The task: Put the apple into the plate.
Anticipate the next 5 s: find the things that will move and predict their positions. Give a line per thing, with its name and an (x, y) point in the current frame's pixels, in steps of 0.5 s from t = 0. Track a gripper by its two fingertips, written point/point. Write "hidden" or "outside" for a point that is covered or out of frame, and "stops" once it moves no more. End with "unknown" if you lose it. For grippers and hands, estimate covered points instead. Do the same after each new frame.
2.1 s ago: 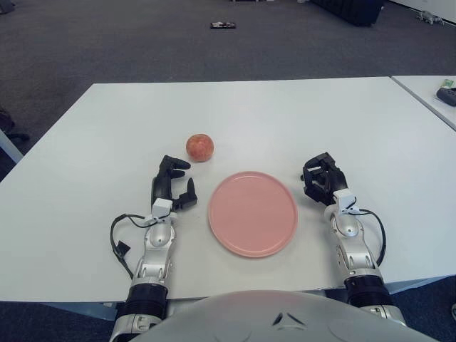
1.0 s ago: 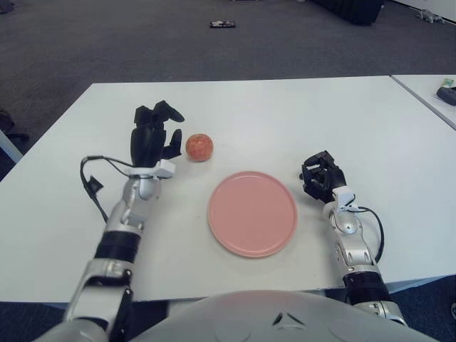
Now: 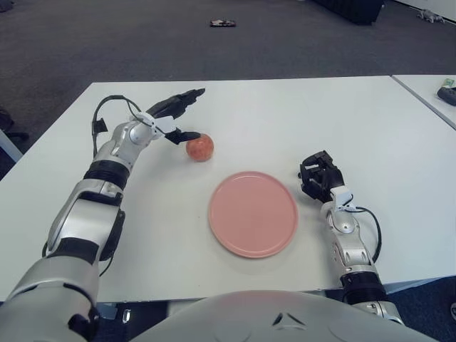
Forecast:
red apple: (201, 148) (201, 148) (203, 148) (207, 148) (210, 148) (210, 148) (210, 148) (210, 148) (211, 147) (211, 146) (208, 144)
left gripper: (200, 135)/(205, 89) (204, 146)/(211, 106) (209, 154)/(218, 118) (216, 157)/(224, 123) (221, 160)/(228, 127) (221, 161)/(227, 129) (220, 161)/(226, 131) (218, 162)/(226, 134) (215, 162)/(227, 138) (213, 161)/(226, 138) (213, 157)/(223, 135)

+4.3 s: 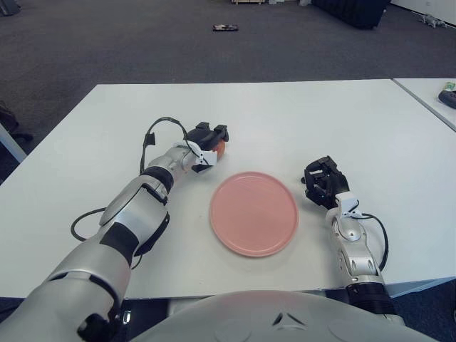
red apple: (212, 147) (209, 145) (206, 143) (213, 137) (227, 130) (240, 148) (249, 177) (251, 200) (249, 203) stops
left gripper: (213, 162)/(227, 140) (213, 159)/(224, 136) (212, 155)/(221, 133) (218, 150)/(228, 125) (230, 145)/(244, 118) (239, 166)/(261, 137) (239, 197)/(273, 174) (238, 216)/(276, 209) (234, 216)/(271, 218) (235, 215)/(271, 219) (237, 219)/(273, 217)

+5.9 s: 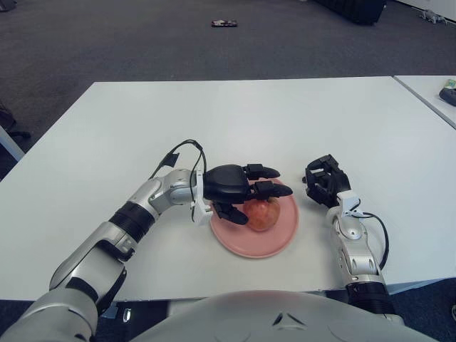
left gripper: (247, 222)/(292, 192) (249, 217)/(295, 180) (242, 190)/(280, 147) (219, 173)/(237, 132) (195, 158)/(198, 124) (177, 151)/(180, 141) (186, 155)/(187, 148) (190, 157)/(190, 151) (191, 159)/(191, 153) stops

